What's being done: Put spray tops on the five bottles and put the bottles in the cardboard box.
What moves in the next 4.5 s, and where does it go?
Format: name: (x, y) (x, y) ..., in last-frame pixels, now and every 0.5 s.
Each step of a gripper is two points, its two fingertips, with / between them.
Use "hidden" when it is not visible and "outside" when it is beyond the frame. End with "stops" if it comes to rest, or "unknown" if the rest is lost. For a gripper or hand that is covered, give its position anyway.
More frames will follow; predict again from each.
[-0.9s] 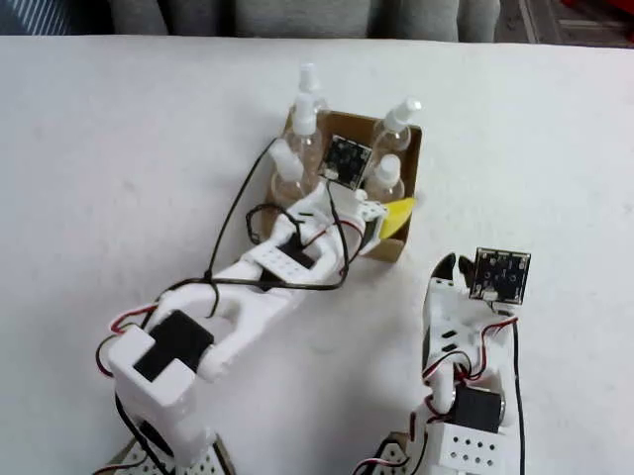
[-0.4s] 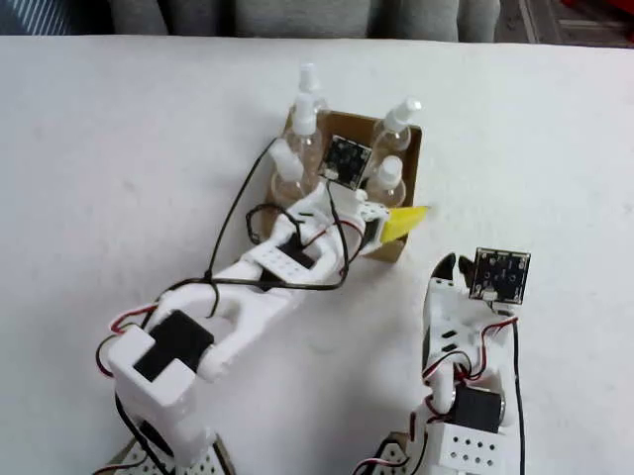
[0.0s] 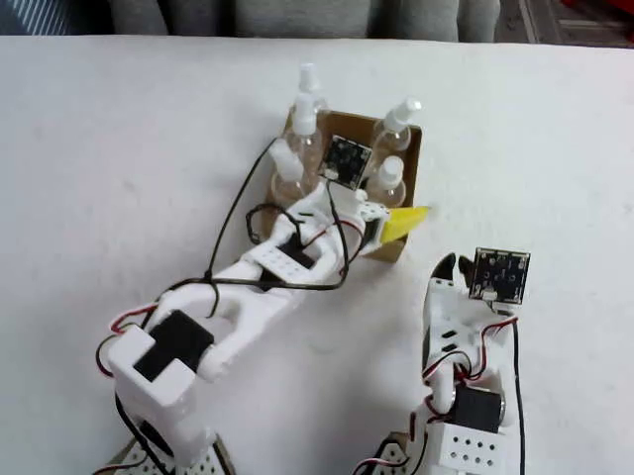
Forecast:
left gripper: (367, 179)/(429, 208) (371, 165)/(436, 196) (369, 158)/(438, 195) (313, 186)/(390, 233) (267, 212)/(340, 260) (239, 238)/(287, 269) (210, 264)/(235, 278) (192, 286)/(203, 289) (189, 307)/(200, 310) (187, 316)/(198, 319)
right gripper: (454, 252)/(462, 255) (454, 252)/(462, 255) (454, 252)/(462, 255) (454, 252)/(462, 255) (441, 261)/(449, 263) (409, 283)/(417, 283) (377, 305)/(386, 304) (358, 318)/(367, 316) (361, 328)/(369, 326) (380, 331)/(389, 330)

